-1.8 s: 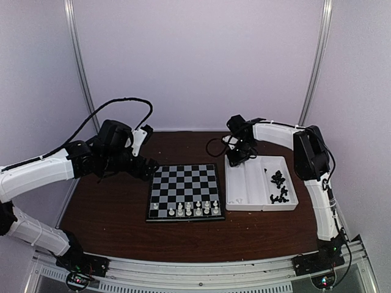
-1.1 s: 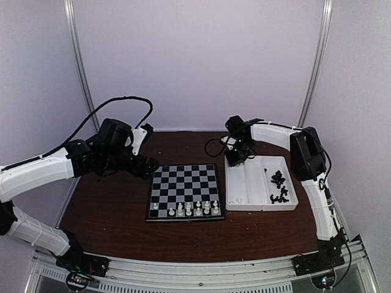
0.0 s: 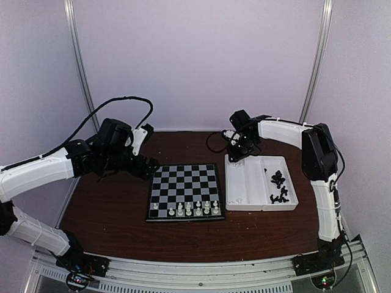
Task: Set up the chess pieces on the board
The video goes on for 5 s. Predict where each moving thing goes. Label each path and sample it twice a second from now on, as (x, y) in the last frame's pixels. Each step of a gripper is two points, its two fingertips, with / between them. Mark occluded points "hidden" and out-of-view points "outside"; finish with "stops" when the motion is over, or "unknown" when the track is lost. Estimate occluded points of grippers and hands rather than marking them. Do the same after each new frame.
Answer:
white chess pawn: (240, 164) hidden hidden (233, 158) (224, 158) (209, 152) (199, 155) (194, 190) (184, 197) (181, 191) (184, 188)
left gripper: (153, 176)/(160, 165) (153, 176)/(159, 165) (153, 176)/(159, 165) (154, 176)/(161, 166) (162, 174)/(167, 163) (178, 156)/(181, 150) (190, 148)/(192, 144) (193, 147)/(195, 144) (186, 161)/(187, 157) (178, 182)/(183, 179) (178, 188)/(184, 183)
right gripper: (229, 161)/(234, 162) (229, 164)/(233, 166) (230, 167)/(233, 169) (232, 163)/(234, 164) (223, 158)/(225, 161) (209, 152)/(210, 156) (199, 149)/(201, 153) (198, 148)/(199, 152) (198, 156)/(200, 160) (211, 163)/(214, 167) (216, 166)/(218, 170)

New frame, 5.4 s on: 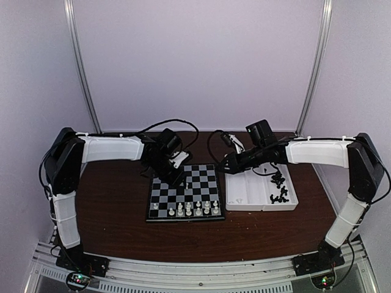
white chess pawn: (187, 186) hidden hidden hidden hidden (196, 176) (201, 173) (204, 170) (204, 169) (204, 169) hidden
left gripper: (181, 189)/(186, 183) (184, 190)/(189, 185) (186, 191)/(192, 187) (188, 191)/(193, 188) (188, 189)/(192, 187) (192, 183)/(195, 180) (199, 177)/(201, 173) (202, 174)/(204, 170) stops
right gripper: (217, 167)/(219, 171) (218, 168)/(220, 171) (219, 168)/(221, 172) (219, 168)/(221, 172) (219, 168)/(221, 172) (217, 166)/(220, 170) (211, 163)/(216, 170) (203, 164)/(210, 173) (201, 162)/(207, 172) (201, 164)/(206, 172) (200, 166)/(203, 170)

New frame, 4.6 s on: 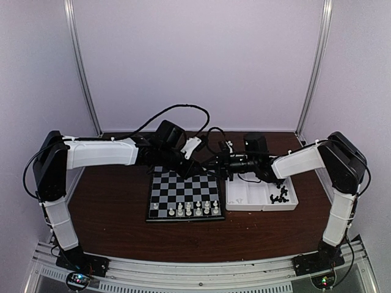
white chess pawn: (203, 168) hidden hidden hidden (202, 159) (201, 157) (196, 160) (180, 169) (164, 178) (166, 179) (161, 184)
left gripper: (202, 172)/(203, 168) (202, 172)/(203, 168) (197, 175)/(200, 165) (197, 174)/(202, 165) (198, 171)/(202, 164) (197, 167)/(201, 160) (193, 167)/(196, 162) (177, 174)/(181, 170) (161, 181)/(165, 178) (162, 183)/(167, 180) (158, 187)/(162, 184)
right gripper: (200, 164)/(206, 172) (200, 166)/(203, 170) (199, 166)/(201, 170) (201, 160)/(203, 164) (202, 155)/(204, 160) (201, 153)/(203, 161) (202, 153)/(205, 163) (207, 154)/(213, 163) (212, 156)/(221, 164) (226, 155)/(233, 163) (229, 159)/(236, 166)

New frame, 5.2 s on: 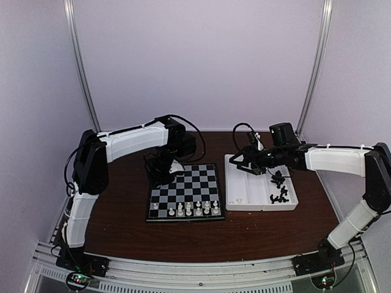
white chess pawn: (159, 186) hidden hidden hidden hidden hidden (157, 196) (157, 195) (159, 194) (166, 198) (170, 202)
left gripper: (156, 189)/(160, 187) (152, 195)/(156, 194) (152, 200)/(156, 198) (153, 201)/(157, 199) (154, 202)/(157, 201) (160, 198)/(163, 196) (156, 197)/(160, 195) (155, 196)/(159, 194) (157, 195)/(161, 193) (164, 198)/(169, 197) (168, 202)/(172, 200)
right gripper: (229, 161)/(237, 167) (230, 161)/(237, 168) (230, 161)/(237, 168) (230, 161)/(237, 168) (230, 161)/(237, 168) (230, 162)/(246, 170) stops

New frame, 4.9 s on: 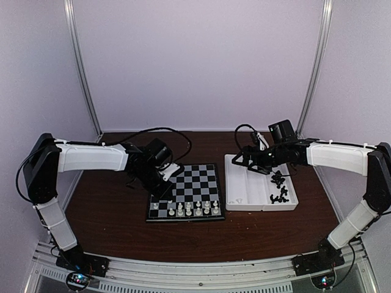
left gripper: (168, 201)/(172, 200) (168, 204)/(172, 202) (168, 205)/(173, 203) (167, 205)/(173, 204) (167, 199)/(175, 196) (167, 191)/(177, 187) (162, 182)/(170, 175) (156, 182)/(165, 173) stops

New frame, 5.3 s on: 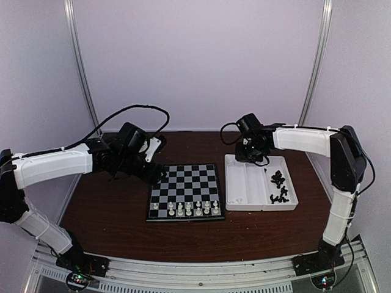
right gripper: (236, 160)/(248, 162) (232, 162)/(245, 165) (230, 162)/(243, 164) (228, 163)/(241, 165) (227, 163)/(240, 165) (226, 163)/(238, 164) (226, 163)/(238, 165) (226, 164)/(237, 166) (229, 169)/(240, 171) (232, 175)/(242, 177) (232, 177)/(242, 178)

